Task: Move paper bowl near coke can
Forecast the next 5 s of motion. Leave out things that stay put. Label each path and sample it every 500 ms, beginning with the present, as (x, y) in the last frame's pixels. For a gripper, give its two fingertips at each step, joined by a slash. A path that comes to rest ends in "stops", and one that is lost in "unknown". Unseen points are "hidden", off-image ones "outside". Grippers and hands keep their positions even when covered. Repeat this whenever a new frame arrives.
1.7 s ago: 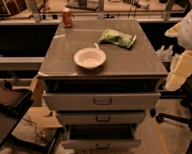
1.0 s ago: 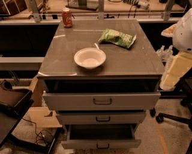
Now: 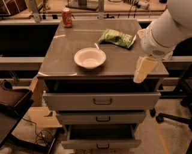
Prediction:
white paper bowl: (90, 58) (90, 58) (90, 58) (90, 58) (90, 58) (89, 57) (88, 54) (90, 52) (89, 52) (91, 48) (96, 38)
robot gripper: (138, 32)/(137, 82) (127, 34)/(127, 80) (116, 35)/(116, 79) (109, 37)/(110, 77) (102, 39)/(104, 75) (97, 42)/(98, 71) (95, 49)/(93, 61) (94, 54)/(93, 58) (94, 53)/(92, 57) (96, 49)/(94, 53) (100, 38)/(100, 42)

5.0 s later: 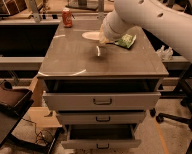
white paper bowl: (96, 38) (98, 31) (100, 25) (99, 24) (99, 22) (95, 21) (93, 19) (91, 18) (88, 21) (85, 23) (82, 23)
robot gripper: (100, 38)/(100, 42) (102, 30)/(103, 35) (104, 23)/(105, 27) (103, 22)/(104, 26) (104, 20)/(104, 25) (99, 20)/(100, 24) (97, 19)/(97, 23) (95, 19)/(95, 23) (92, 21)/(91, 25) (89, 23)/(88, 26) (85, 24)/(84, 27)

